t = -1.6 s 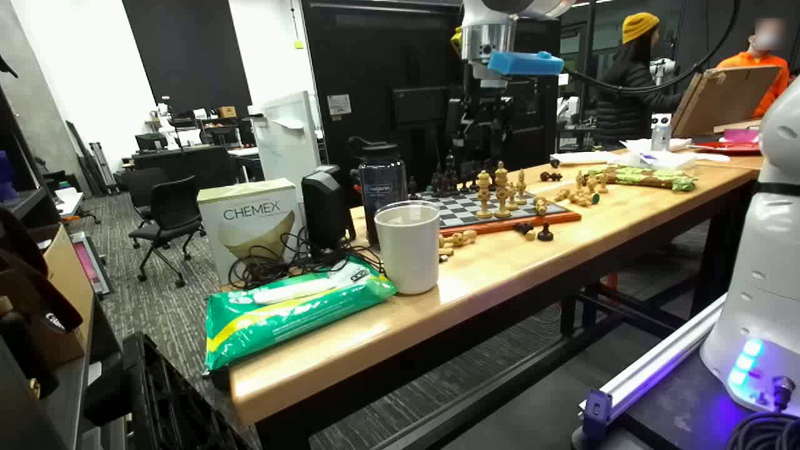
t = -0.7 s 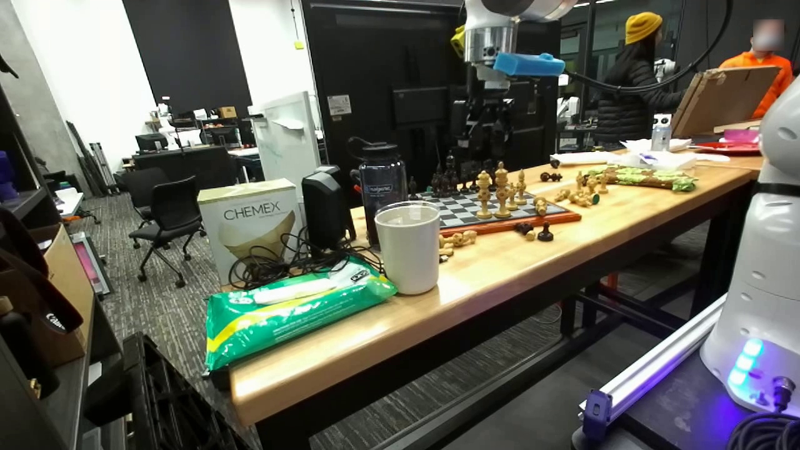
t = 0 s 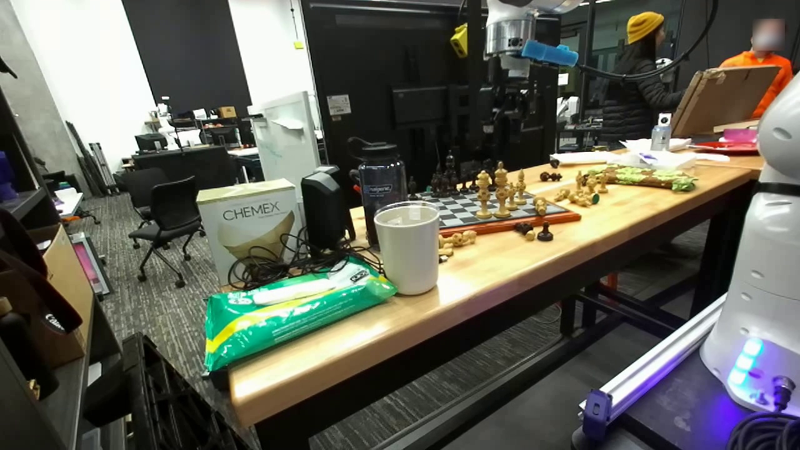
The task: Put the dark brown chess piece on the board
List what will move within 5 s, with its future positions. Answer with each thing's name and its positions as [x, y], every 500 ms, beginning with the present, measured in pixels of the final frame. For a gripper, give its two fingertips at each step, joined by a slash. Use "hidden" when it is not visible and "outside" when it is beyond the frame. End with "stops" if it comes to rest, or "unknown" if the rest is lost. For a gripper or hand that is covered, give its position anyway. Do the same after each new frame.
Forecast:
gripper: [513, 145]/[491, 148] [514, 143]/[492, 146] [516, 145]/[495, 148] [515, 141]/[500, 147] [477, 148]/[465, 150] [470, 150]/[459, 152] [467, 146]/[459, 146] [456, 142]/[452, 141] [456, 144]/[452, 143] [452, 148]/[451, 146] [438, 151]/[440, 149]

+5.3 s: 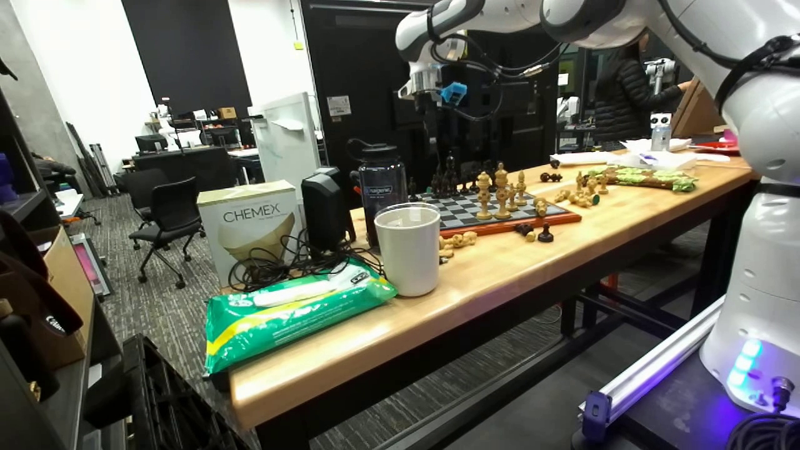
gripper: [432, 154]/[434, 152] [428, 160]/[429, 161] [425, 159]/[426, 162] [426, 162]/[427, 165] [425, 165]/[427, 169] [430, 165]/[434, 170] [432, 170]/[435, 175] [431, 172]/[435, 177] [433, 176]/[436, 181] stops

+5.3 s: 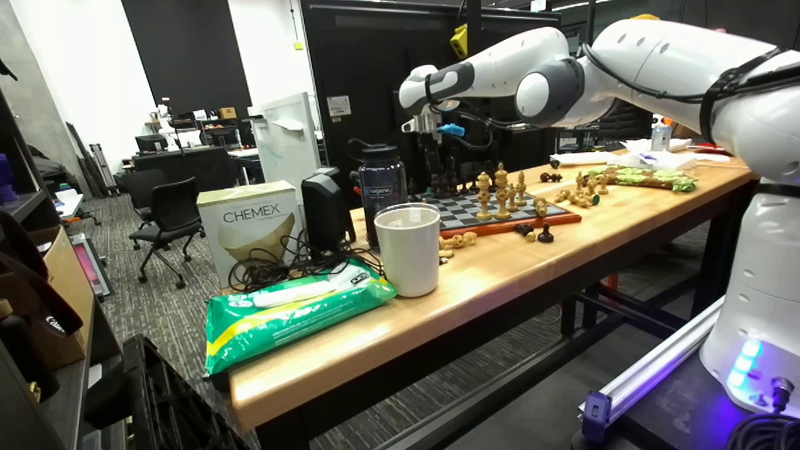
dark brown chess piece: [436, 181] [436, 182] [435, 184] [432, 184] [432, 184] [432, 183] [427, 179] [423, 168] [418, 153] [416, 143] [416, 135]
gripper: [432, 179]/[435, 185] [432, 184]/[435, 189] [431, 188]/[434, 193] [430, 189]/[431, 192] [429, 190]/[430, 192] [428, 189]/[429, 191] [424, 181]/[425, 183] [421, 172]/[423, 174] [418, 160]/[420, 163] [423, 142]/[424, 143] [420, 139]/[419, 137]

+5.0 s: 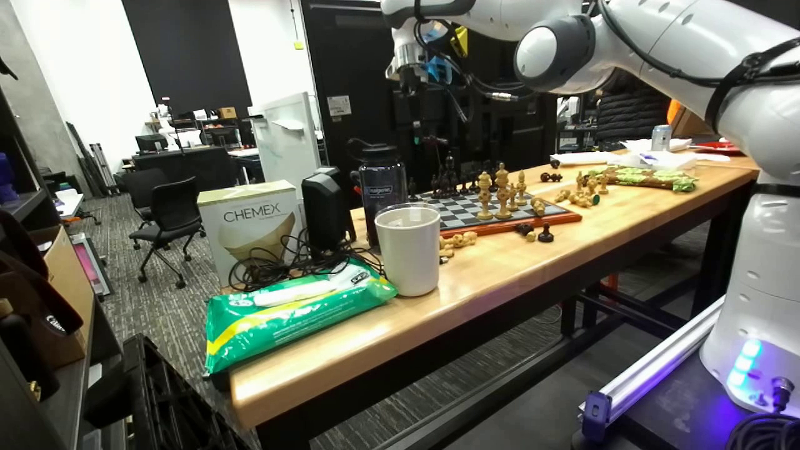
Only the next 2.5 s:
dark brown chess piece: [416, 135] [415, 138] [418, 161] [423, 191] [424, 198] [424, 198]
gripper: [420, 139]/[419, 137] [416, 138]/[413, 135] [418, 139]/[412, 135] [421, 139]/[411, 132] stops

